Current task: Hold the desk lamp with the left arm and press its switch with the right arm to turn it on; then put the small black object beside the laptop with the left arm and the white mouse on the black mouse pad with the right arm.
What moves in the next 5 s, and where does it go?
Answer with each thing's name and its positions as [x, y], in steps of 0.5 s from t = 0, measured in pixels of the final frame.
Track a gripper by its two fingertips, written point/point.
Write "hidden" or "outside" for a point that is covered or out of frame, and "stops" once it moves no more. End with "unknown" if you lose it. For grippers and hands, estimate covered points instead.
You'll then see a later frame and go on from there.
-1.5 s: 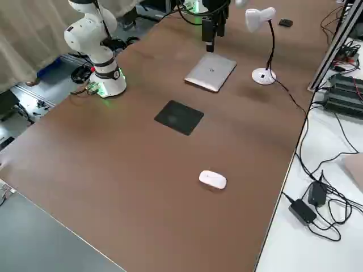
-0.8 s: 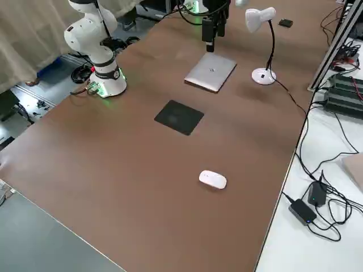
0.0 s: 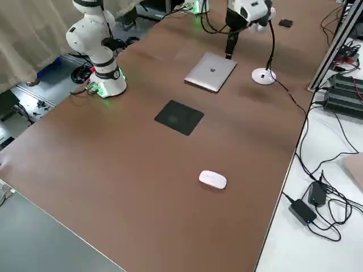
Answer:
robot's left gripper: outside [263, 17]/[269, 16] [255, 47]/[264, 46] [257, 59]/[267, 59] [264, 61]/[274, 60] [265, 66]/[275, 64] [266, 67]/[272, 66] [267, 67]/[272, 66] [268, 67]/[271, 66] stops
robot's right gripper: [229, 58]/[233, 43] [252, 68]/[254, 62] [255, 69]/[255, 69] [257, 72]/[257, 72] [257, 69]/[257, 69] [261, 69]/[261, 69] [264, 72]/[264, 72] [265, 75]/[265, 74] stops

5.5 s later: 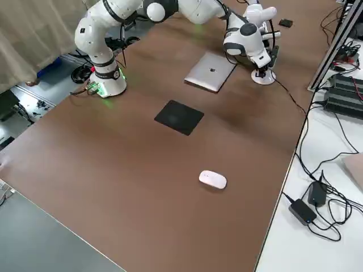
robot's left gripper: [267, 68]/[269, 68] [267, 68]/[269, 68] [269, 67]/[271, 67] [268, 68]/[270, 67] [266, 68]/[270, 67] [262, 67]/[273, 64] [258, 65]/[268, 63] [267, 46]/[275, 46] [282, 21]/[286, 21] [287, 12]/[290, 7] [286, 19]/[289, 14]
robot's right gripper: [264, 76]/[264, 76] [264, 75]/[264, 75] [263, 73]/[263, 73] [264, 73]/[264, 73] [267, 86]/[268, 84] [263, 120]/[262, 107] [245, 147]/[247, 130] [212, 180]/[218, 161] [205, 185]/[210, 166] [208, 186]/[212, 167] [215, 187]/[218, 169]

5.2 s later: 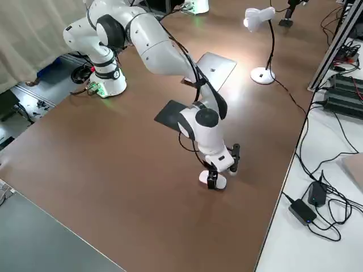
white computer mouse: [213, 180] [215, 168] [218, 156] [217, 145] [203, 133] [188, 122] [180, 115] stops
small black box: [286, 23] [286, 23] [286, 23] [284, 24] [277, 25] [269, 27] [258, 31] [242, 39] [234, 45] [231, 49] [230, 50]
robot's left gripper: [286, 22]/[289, 17] [286, 22]/[289, 17] [285, 24]/[288, 19] [285, 25]/[287, 21] [286, 24]/[288, 20] [276, 24]/[278, 20] [256, 36]/[258, 31] [242, 42]/[244, 37] [232, 47]/[234, 42] [231, 51]/[234, 46] [232, 50]/[236, 44]
robot's right gripper: [214, 188]/[217, 170] [213, 188]/[216, 173] [218, 182]/[220, 170] [217, 144]/[221, 133] [192, 120]/[197, 111] [178, 121]/[185, 113] [179, 119]/[185, 111] [178, 120]/[186, 110] [190, 118]/[199, 105] [206, 105]/[215, 90] [204, 77]/[214, 62]

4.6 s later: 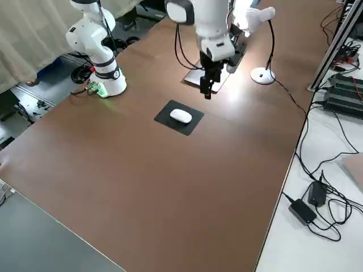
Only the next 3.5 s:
robot's left gripper: [230, 51]/[233, 46] [234, 49]/[238, 42] [255, 30]/[259, 23] [274, 2]/outside outside outside outside outside
robot's right gripper: [208, 98]/[217, 83] [202, 71]/[213, 56] [202, 63]/[216, 48] [203, 64]/[217, 49] [204, 64]/[218, 49] stops

